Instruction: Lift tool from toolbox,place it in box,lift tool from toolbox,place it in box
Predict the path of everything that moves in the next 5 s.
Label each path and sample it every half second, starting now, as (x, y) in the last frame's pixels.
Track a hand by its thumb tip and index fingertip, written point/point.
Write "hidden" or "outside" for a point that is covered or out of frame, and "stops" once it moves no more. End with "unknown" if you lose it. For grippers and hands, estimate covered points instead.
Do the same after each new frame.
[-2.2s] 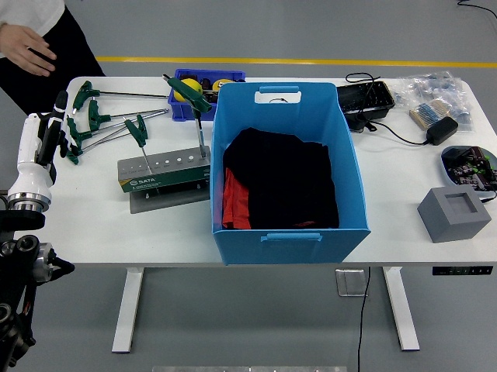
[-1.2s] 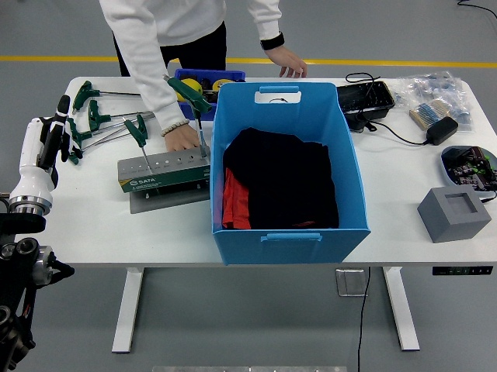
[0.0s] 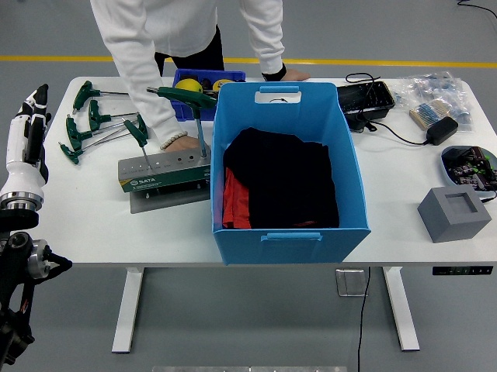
large green T-handle hex key: (193, 115) (193, 115) (193, 115) (194, 116) (194, 116) (194, 116) (194, 116) (194, 116) (195, 114) (197, 106) (198, 93)
white and black robot hand: (45, 86)/(44, 94) (150, 88)/(129, 51) (216, 121)/(195, 59) (222, 126)/(203, 73) (216, 133)/(197, 88) (219, 129)/(198, 88) (215, 127)/(193, 89) (214, 123)/(188, 89) (215, 117)/(186, 86) (220, 106)/(189, 78) (219, 89)/(191, 63)

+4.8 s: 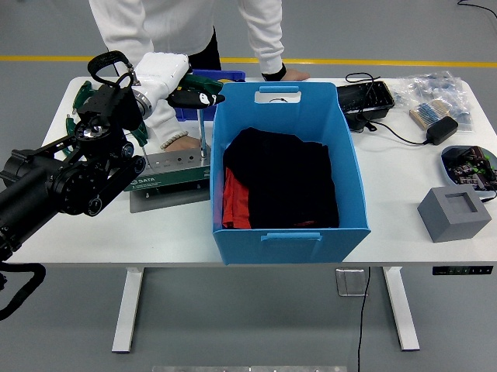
large green T-handle hex key: (198, 102) (199, 81) (196, 83) (195, 88) (199, 89) (210, 69) (253, 53) (296, 93) (293, 135) (281, 157) (280, 160)
small green T-handle hex key: (141, 143) (140, 127) (140, 124) (136, 127) (143, 138) (145, 141) hidden hidden (137, 139) stops
grey and green metal tool rack: (168, 177) (169, 161) (166, 161) (163, 166) (166, 174) stops
white and black robot hand: (223, 98)/(191, 73) (213, 74)/(191, 49) (207, 78)/(187, 51) (203, 85)/(187, 56) (209, 84)/(192, 54) (220, 66)/(203, 31) (260, 53)/(245, 10) (305, 92)/(294, 50) (306, 132)/(298, 98) (295, 153)/(286, 123) (292, 156)/(287, 126)
human hand on the left: (207, 146)/(196, 155) (194, 132)/(185, 141) (166, 140)/(175, 135) (164, 143)/(173, 138) (167, 153)/(178, 148) (170, 152)/(164, 154) (170, 149)/(156, 155) outside outside outside outside

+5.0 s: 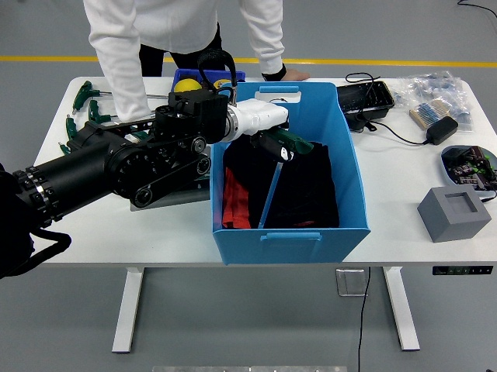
large green T-handle hex key: (280, 160) (301, 164) (326, 220) stops
white and black robot hand: (292, 156)/(287, 126) (315, 166)/(302, 128) (332, 146)/(323, 110) (304, 129)/(301, 82) (228, 66)/(204, 32) (116, 76)/(102, 81) (94, 111)/(112, 135) (94, 148)/(119, 154) (109, 148)/(130, 157) (121, 139)/(141, 151) (124, 117)/(147, 136)

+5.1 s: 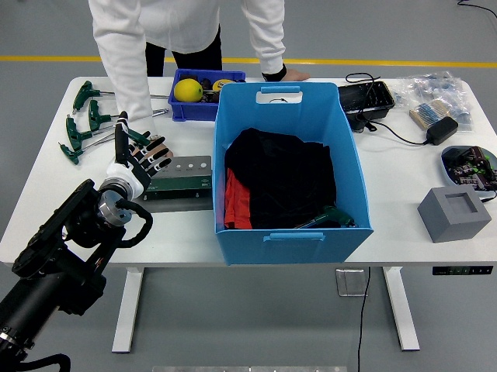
small green T-handle hex key: (138, 145) (131, 144) (131, 128) (133, 109) (144, 99) (170, 91) (242, 109) (276, 127) (275, 142) (305, 196) (306, 198)
white and black robot hand: (124, 113)/(148, 133) (134, 109)/(147, 132) (149, 103)/(147, 120) (151, 89)/(146, 105) (159, 77)/(159, 89) (187, 76)/(183, 86) (263, 108)/(253, 106) (296, 142)/(285, 122) (282, 151)/(278, 125) (297, 166)/(296, 136) (312, 165)/(306, 121)
human hand on the left: (172, 156)/(162, 163) (164, 154)/(151, 159) (137, 103)/(122, 112) (106, 43)/(84, 50) (97, 18)/(75, 19) outside outside outside outside outside outside
human hand on the right: (284, 80)/(308, 77) (284, 80)/(308, 77) (284, 80)/(308, 77) (285, 80)/(308, 77) (275, 71)/(295, 71) (210, 34)/(220, 37) (140, 21)/(154, 22) outside outside outside outside

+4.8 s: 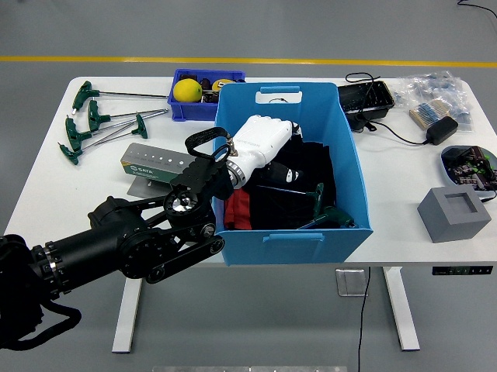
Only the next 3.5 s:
white and black robot hand: (301, 175)/(300, 135) (328, 150)/(316, 99) (280, 74)/(255, 51) (195, 66)/(192, 64) (137, 79)/(155, 85) (118, 93)/(143, 96) (112, 92)/(136, 97) (105, 90)/(133, 97)

